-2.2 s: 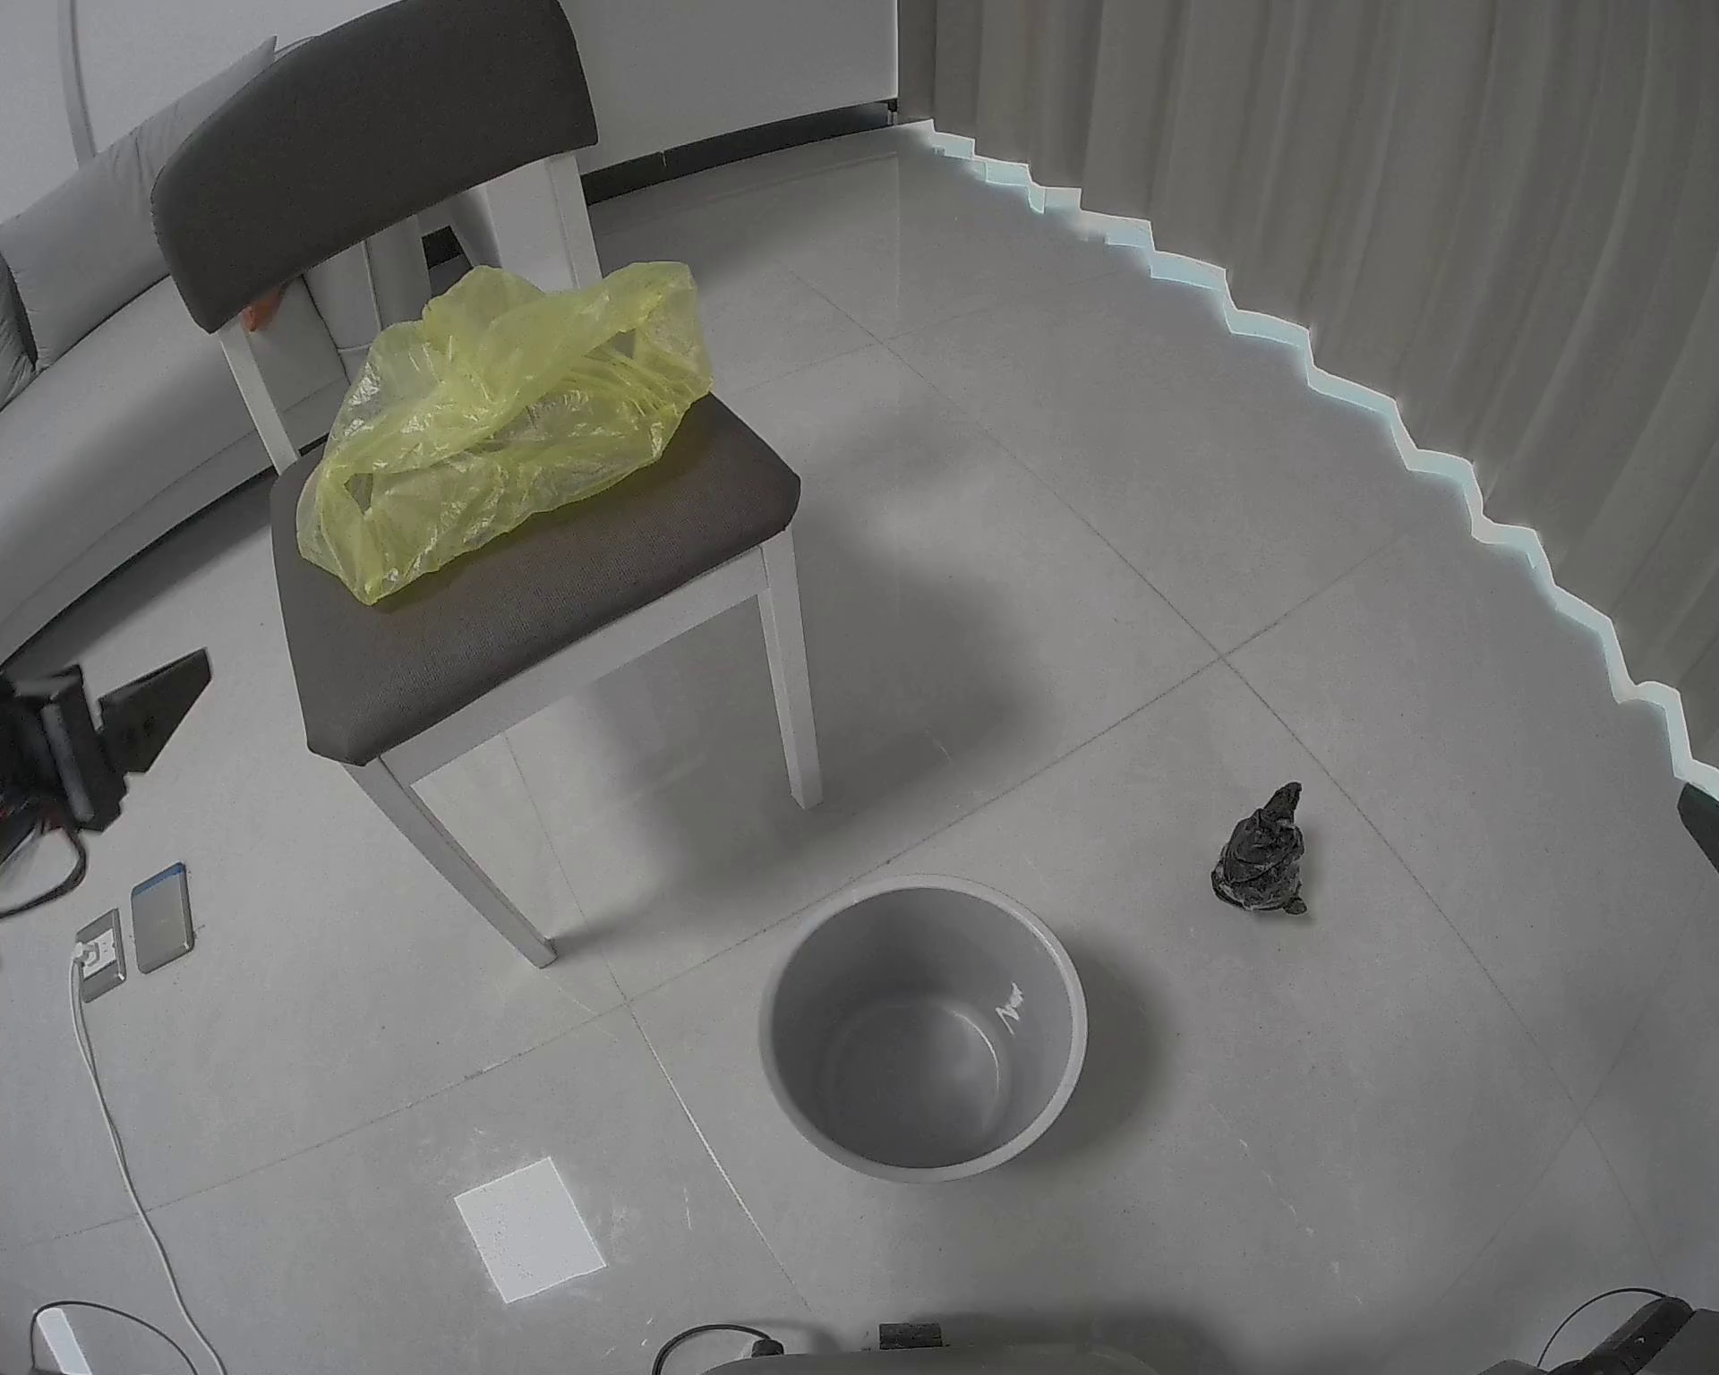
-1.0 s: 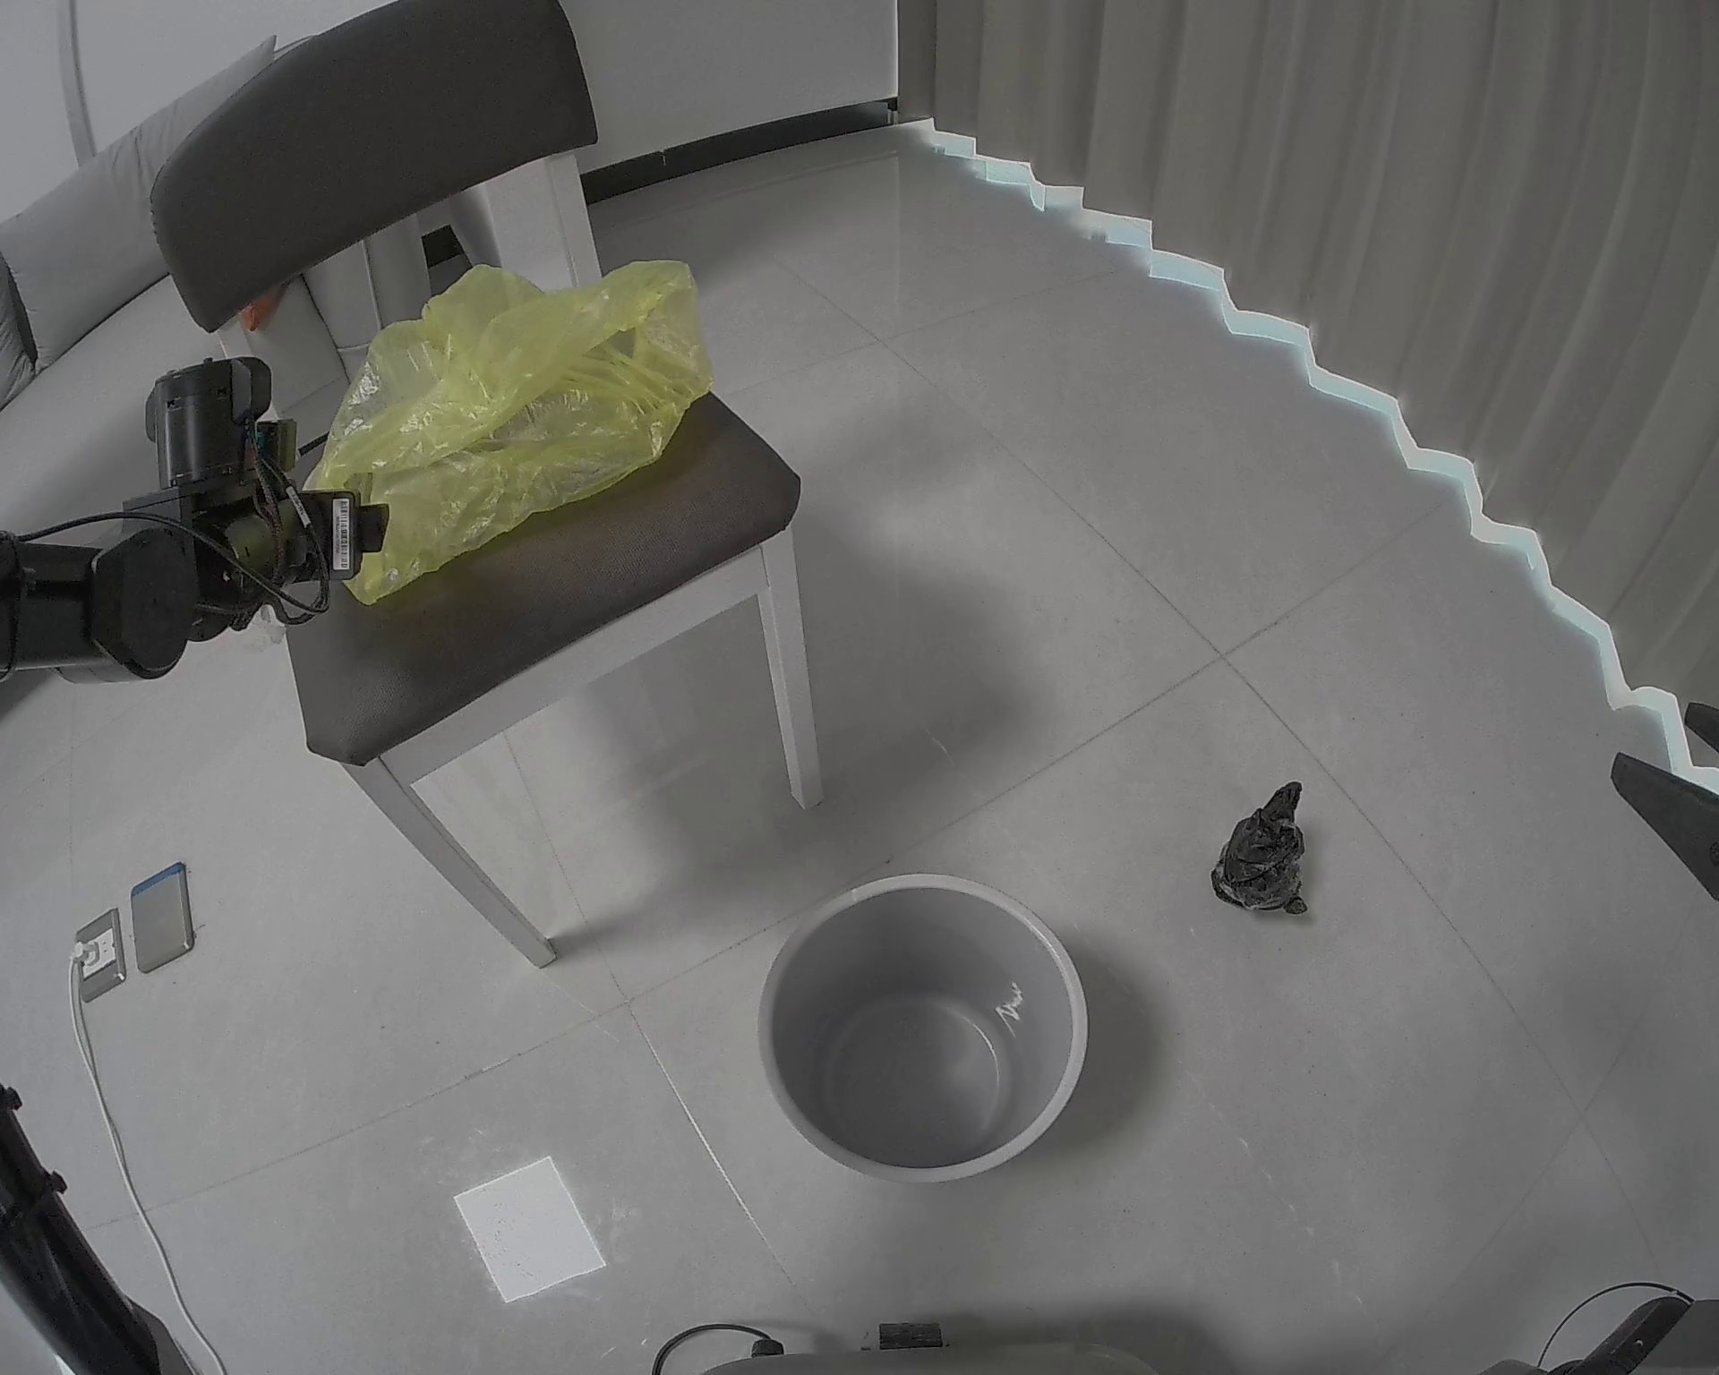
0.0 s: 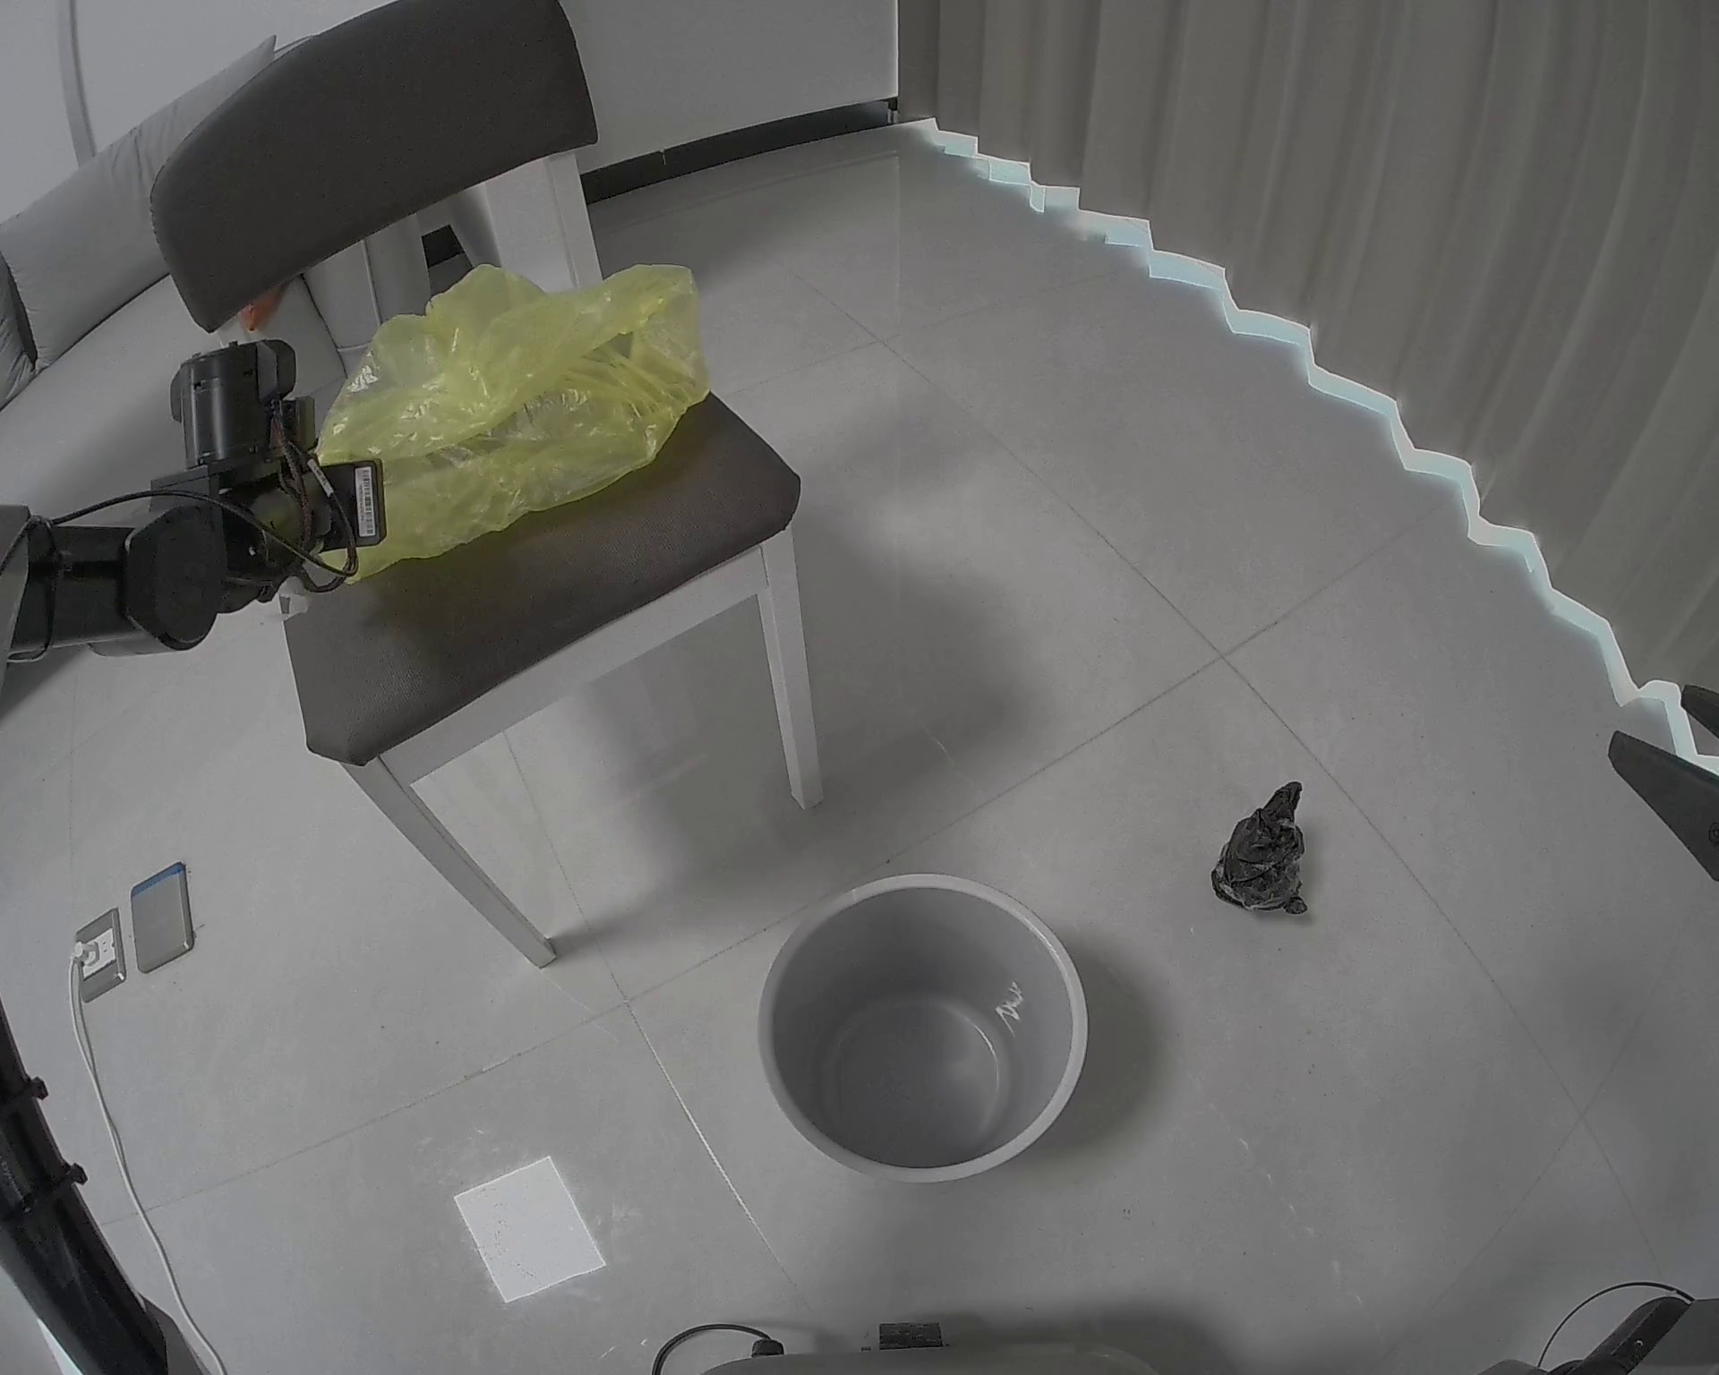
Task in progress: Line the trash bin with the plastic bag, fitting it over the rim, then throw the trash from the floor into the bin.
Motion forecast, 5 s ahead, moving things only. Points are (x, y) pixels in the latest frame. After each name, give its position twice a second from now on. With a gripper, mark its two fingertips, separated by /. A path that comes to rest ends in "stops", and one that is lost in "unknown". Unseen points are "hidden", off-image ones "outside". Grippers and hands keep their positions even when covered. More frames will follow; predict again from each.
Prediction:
yellow plastic bag: (508, 414) (539, 360) (675, 459) (838, 596) (1034, 725) (1096, 817) (1106, 873) (1096, 846) (1096, 812) (1096, 800) (1061, 762)
robot's left gripper: (344, 495)/(350, 494) (430, 392)/(437, 393) (563, 306)/(571, 311) (861, 384)/(872, 393) (1086, 626)/(1096, 640) (1224, 722)/(1234, 737) (1253, 715)/(1263, 731) (1230, 673)/(1241, 688) (1231, 642)/(1242, 658) (1234, 614)/(1245, 629) (993, 517)/(1007, 522)
robot's right gripper: (1621, 735)/(1688, 695) (1597, 647)/(1662, 621) (1498, 486)/(1570, 492) (1399, 409)/(1477, 447) (1315, 423)/(1395, 456) (1181, 401)/(1270, 436) (1058, 624)/(1156, 627) (1202, 758)/(1288, 734) (1202, 783)/(1273, 761) (1241, 812)/(1245, 810) (1267, 843)/(1271, 841)

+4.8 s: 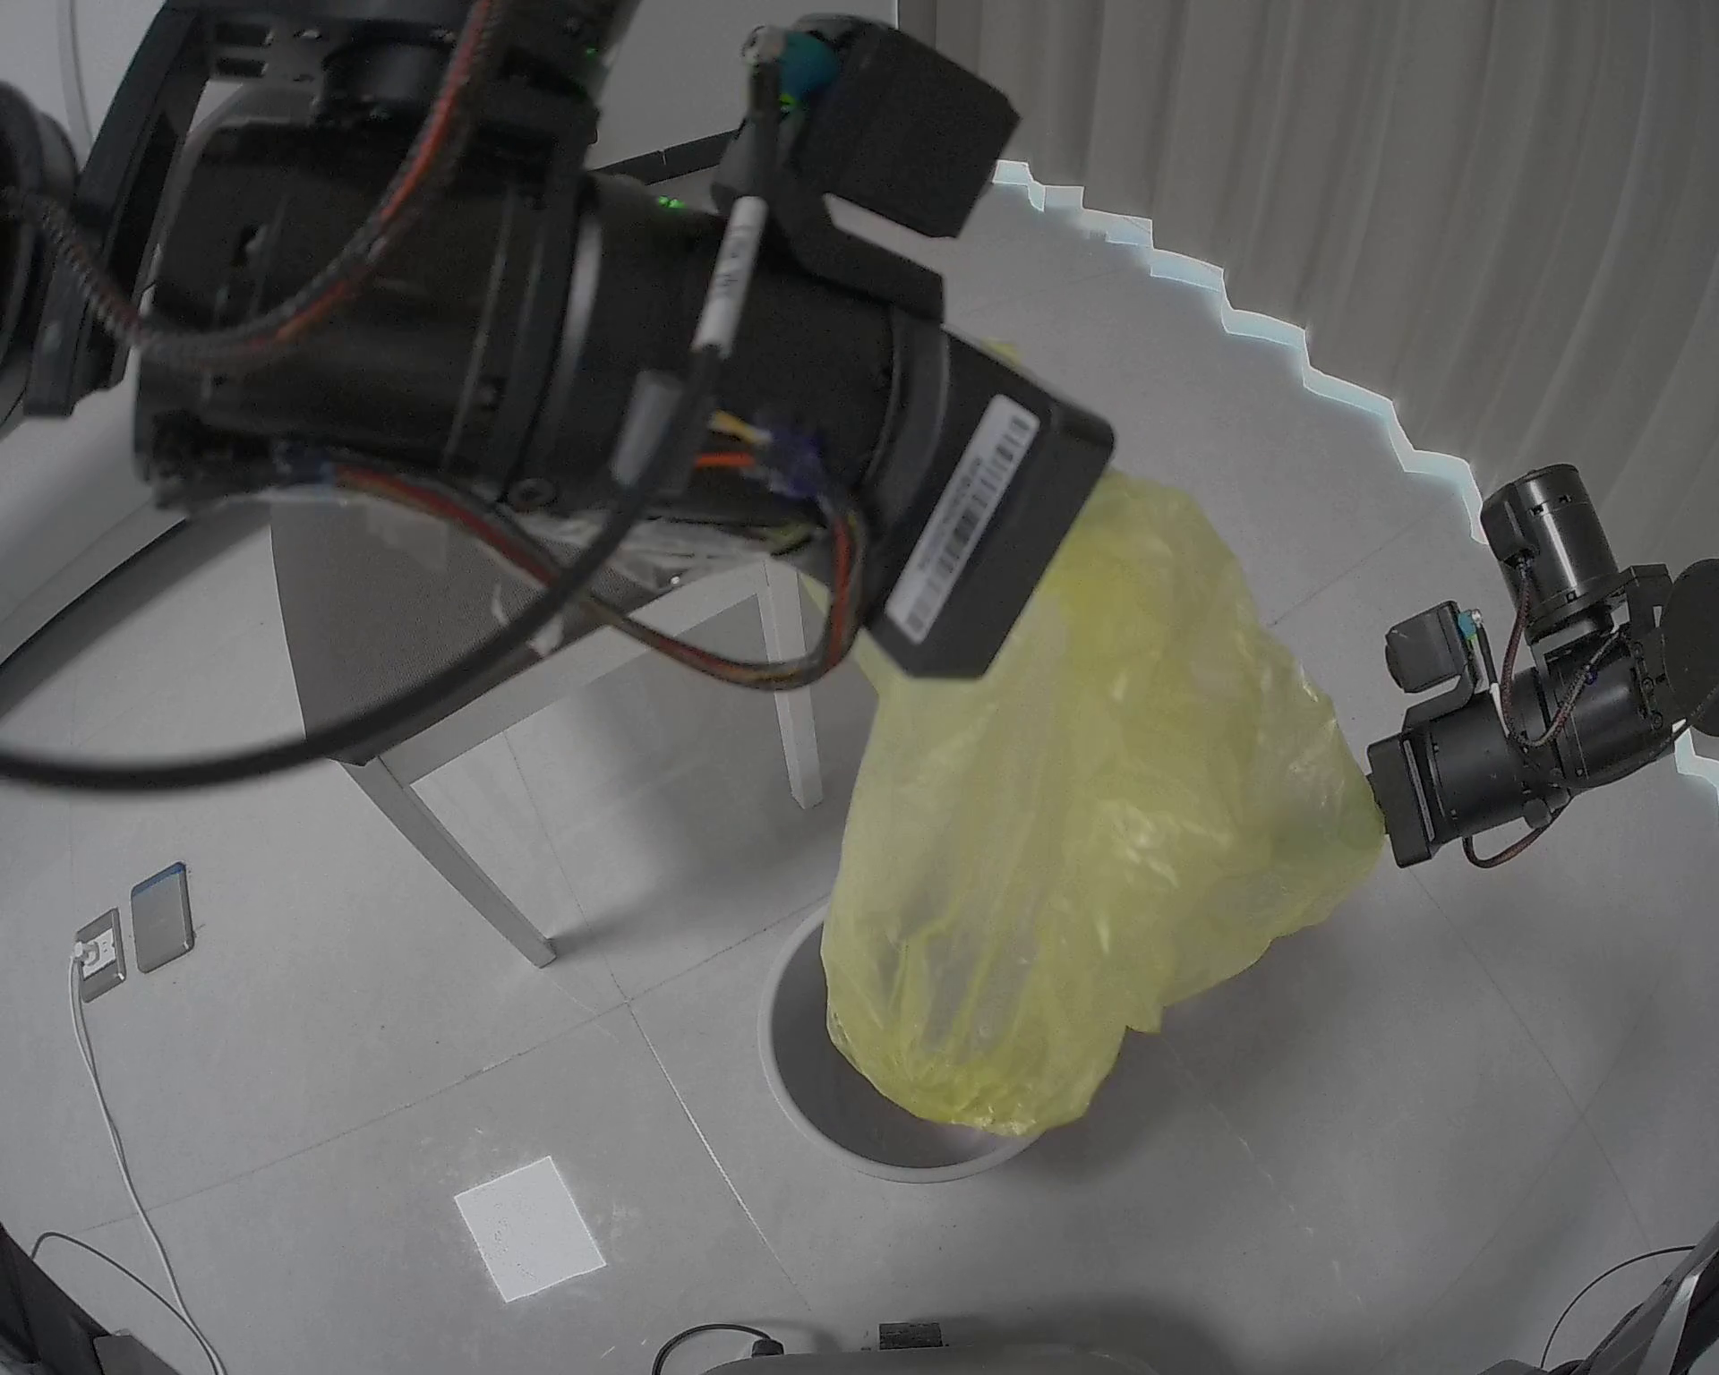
yellow plastic bag: (1074, 765) (1042, 757) (967, 875) (961, 915) (955, 972) (936, 1036) (931, 1046) (924, 1052) (920, 1051) (919, 1048) (929, 1019)
robot's left gripper: (1093, 495)/(1106, 505) (904, 782)/(918, 784) (819, 919)/(830, 920) (810, 953)/(819, 954) (817, 1006)/(824, 1007) (799, 1102)/(807, 1102) (801, 1107)/(808, 1108) (748, 1134)/(821, 1145) (696, 1125)/(831, 1146) (684, 1117)/(820, 1139) (675, 1114)/(812, 1136)
robot's right gripper: (1266, 838)/(1270, 837) (1228, 835)/(1232, 833) (1165, 918)/(1170, 916) (1160, 925)/(1165, 923) (1135, 966)/(1140, 965) (1118, 1042)/(1122, 1040) (1101, 1061)/(1149, 1038) (1087, 957)/(1179, 910) (948, 933)/(1039, 880) (970, 903)/(976, 899) (1000, 790)/(1005, 788)

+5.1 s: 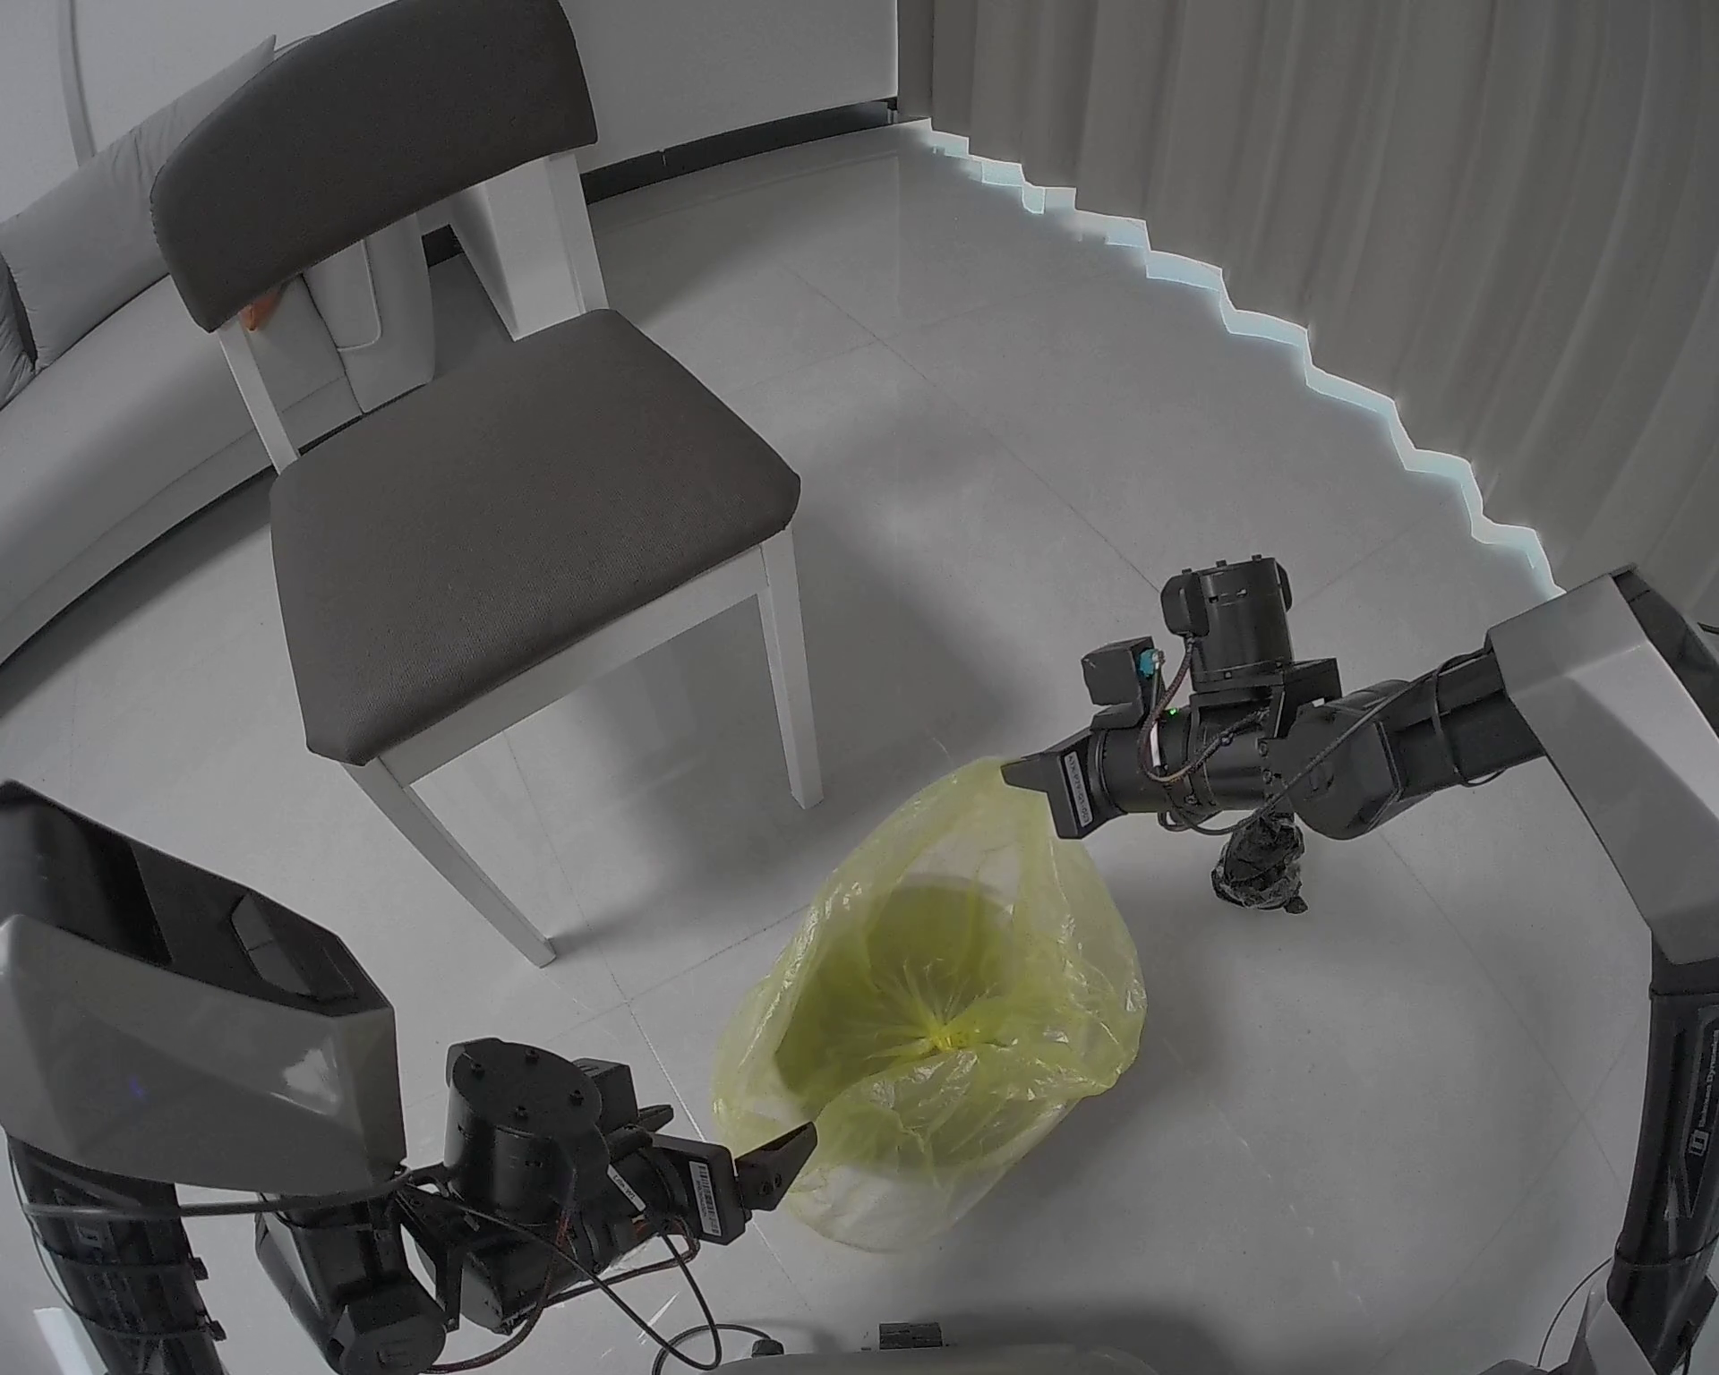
yellow plastic bag: (932, 1012) (921, 1002) (923, 1015) (924, 1018) (921, 1023) (920, 1031) (922, 1035) (924, 1037) (922, 1041) stops
robot's left gripper: (674, 1117)/(810, 1139) (670, 1115)/(806, 1136) (660, 1122)/(792, 1140) (642, 1107)/(768, 1117) (649, 1104)/(774, 1113) (644, 1121)/(768, 1130) (625, 1114)/(744, 1123) (638, 1049)/(758, 1055) (709, 1039)/(728, 1040) (712, 1072)/(717, 1073) (715, 1068)/(721, 1069)
robot's right gripper: (1006, 772)/(1011, 769) (983, 772)/(987, 770) (962, 831)/(1004, 810) (1044, 923)/(1132, 880) (1093, 988)/(1103, 983) (1118, 1037)/(1122, 1035) (1102, 1035)/(1106, 1033) (1112, 1049)/(1116, 1046) stops

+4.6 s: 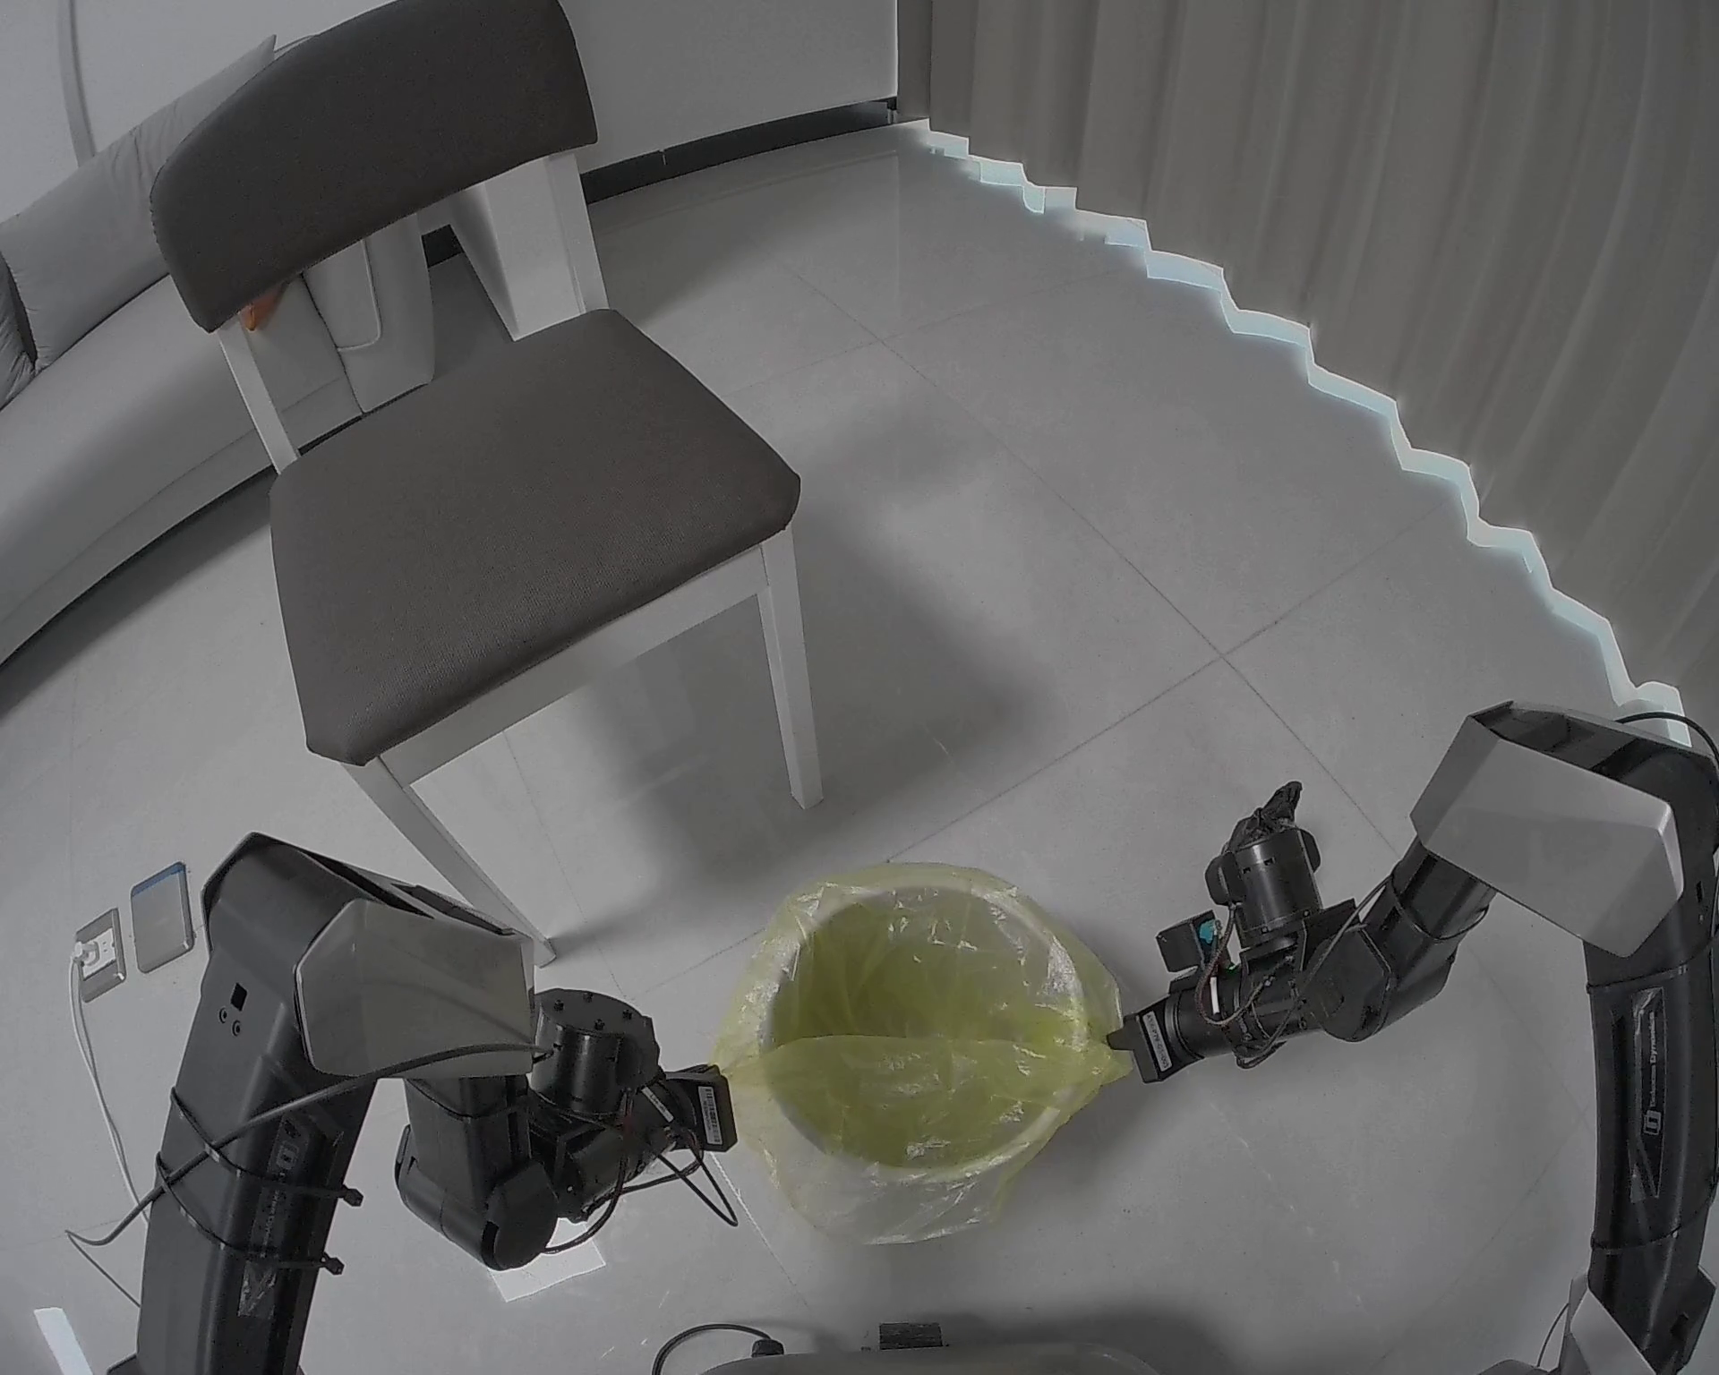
robot's left gripper: (712, 1076)/(718, 1077) (712, 1070)/(717, 1070) (668, 1066)/(762, 1072) (620, 1069)/(731, 1075) (606, 1065)/(718, 1071) (606, 1055)/(719, 1060) (627, 1057)/(742, 1066) (661, 1051)/(778, 1065) (690, 1053)/(809, 1076) (699, 1072)/(819, 1100) (699, 1084)/(818, 1116)
robot's right gripper: (1112, 1038)/(1116, 1036) (1119, 1047)/(1123, 1045) (1116, 1051)/(1201, 1007) (1047, 1037)/(1136, 972) (965, 1113)/(1051, 1037) (1002, 1113)/(1010, 1105) (971, 1194)/(974, 1190) (955, 1229)/(960, 1223) (926, 1287)/(999, 1192) (1006, 1216)/(1088, 1125) (1085, 1009)/(1173, 951)

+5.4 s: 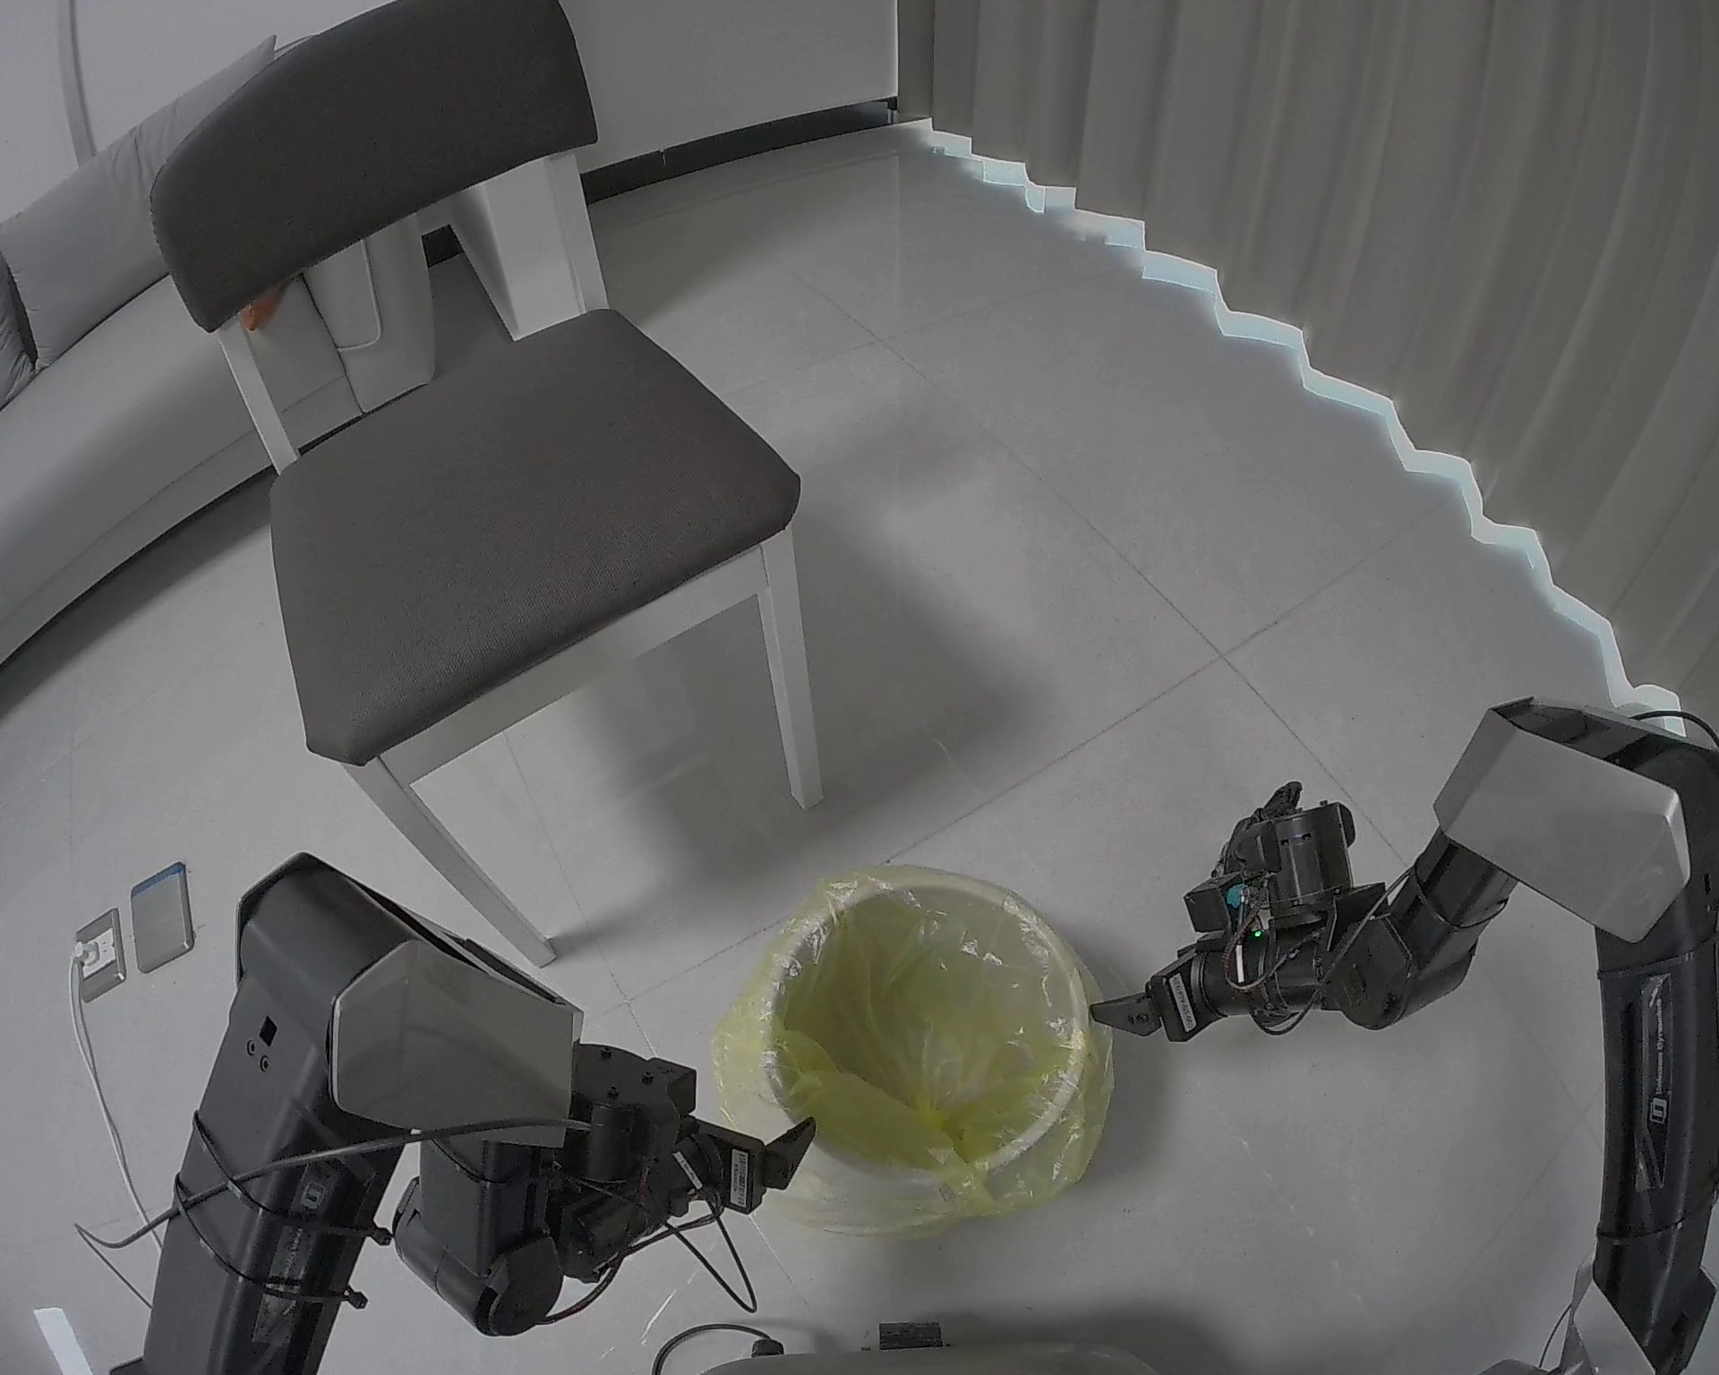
crumpled black trash: (1260, 854) (1260, 854) (1260, 854) (1260, 854) (1259, 852) (1257, 842) (1251, 802) (1095, 783) (932, 936) (889, 1011) (889, 1042)
robot's left gripper: (692, 1093)/(808, 1131) (686, 1107)/(801, 1150) (683, 1065)/(803, 1103) (669, 1046)/(792, 1082) (664, 1034)/(789, 1069) (661, 1032)/(786, 1066) (654, 1029)/(779, 1062) (626, 1011)/(758, 1044) (610, 994)/(745, 1025) stops
robot's right gripper: (1097, 1007)/(1180, 957) (1108, 996)/(1191, 951) (1200, 875)/(1281, 846) (1234, 807)/(1315, 783) (1235, 889)/(1298, 870) (1266, 882)/(1270, 881) (1274, 836)/(1278, 834) (1108, 811)/(1114, 806) (969, 997)/(975, 990) (943, 1040)/(948, 1035) (976, 974)/(981, 970)

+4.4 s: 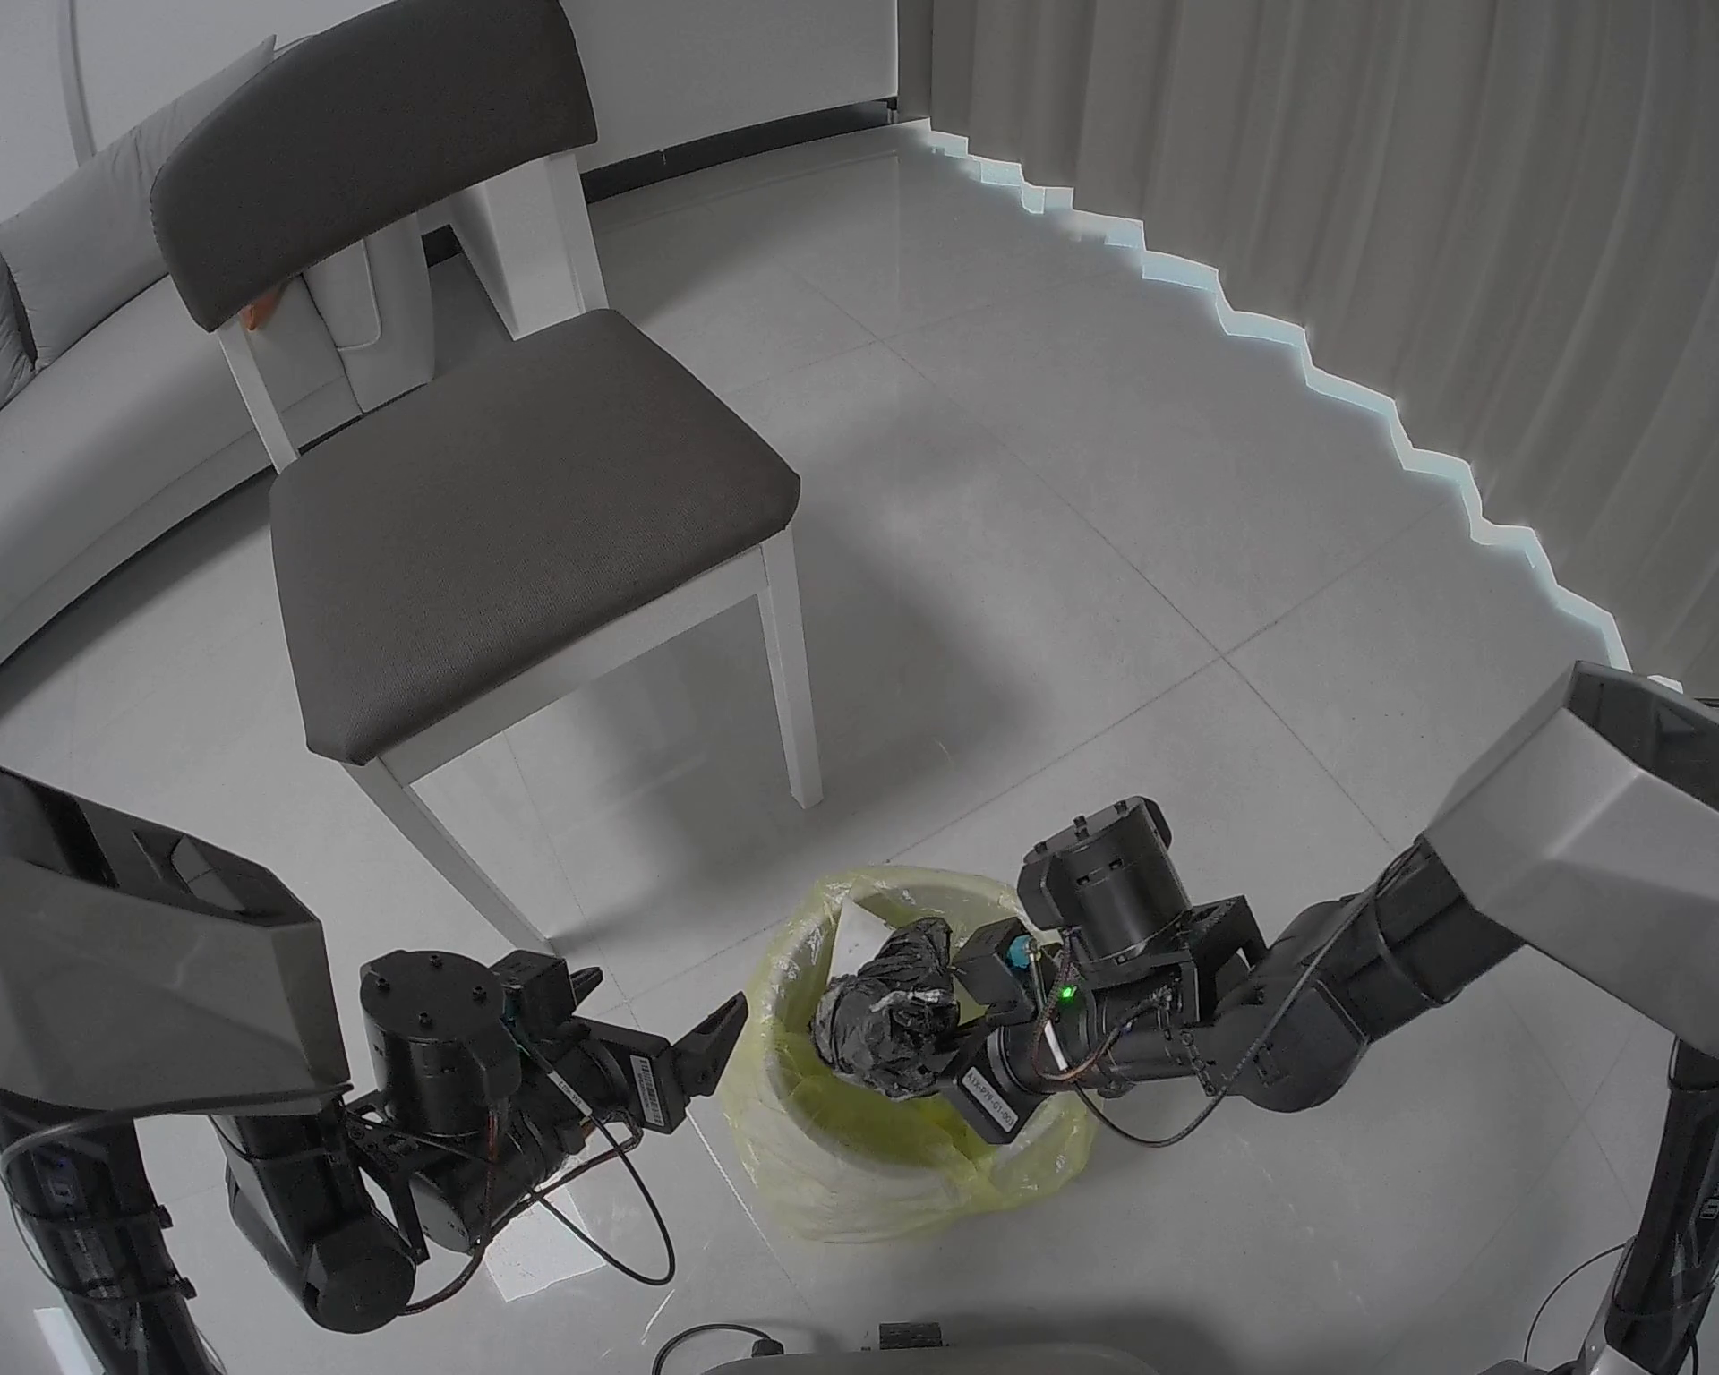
crumpled black trash: (889, 1004) (889, 1036) (889, 1068) (881, 1066) (911, 1018) (902, 1042) (932, 1002) (929, 998) (905, 1008) (900, 1006) (905, 974)
robot's left gripper: (605, 980)/(742, 1011) (605, 984)/(742, 1014) (607, 990)/(744, 1021) (610, 992)/(747, 1023) (615, 994)/(751, 1025) (622, 1007)/(757, 1035) (631, 1009)/(765, 1037) (646, 1021)/(777, 1049) (652, 1026)/(783, 1055) stops
robot's right gripper: (928, 1052)/(933, 1046) (973, 981)/(978, 977) (940, 1089)/(944, 1084) (918, 1104)/(923, 1098) (945, 1049)/(950, 1044) (932, 1074)/(936, 1069) (895, 1103)/(978, 1020) (890, 1112)/(972, 1025) (901, 1098)/(983, 1000) (820, 1132)/(917, 1063) (837, 1115)/(935, 1029)

